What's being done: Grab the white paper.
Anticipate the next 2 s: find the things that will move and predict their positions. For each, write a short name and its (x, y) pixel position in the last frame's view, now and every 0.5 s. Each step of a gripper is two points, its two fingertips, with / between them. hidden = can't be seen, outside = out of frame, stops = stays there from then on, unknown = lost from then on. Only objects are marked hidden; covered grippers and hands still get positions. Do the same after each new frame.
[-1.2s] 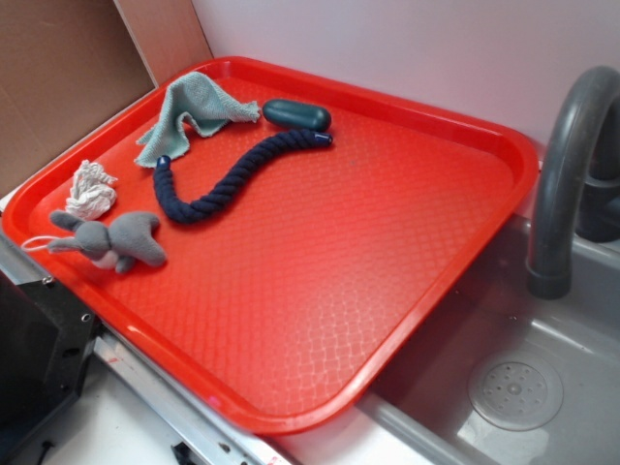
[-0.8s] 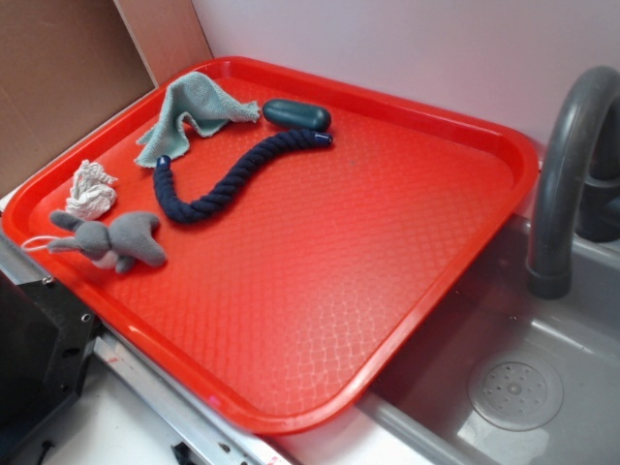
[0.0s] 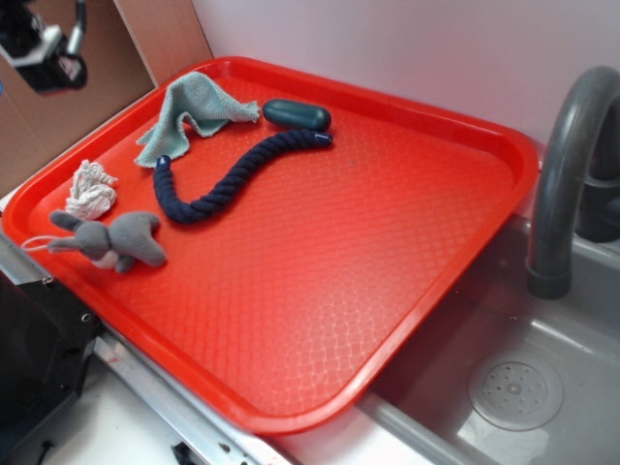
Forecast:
black robot gripper: (0, 95)/(46, 93) (23, 157)/(72, 153) (58, 211)/(106, 218) (73, 210)/(104, 216) (72, 209)/(91, 213)

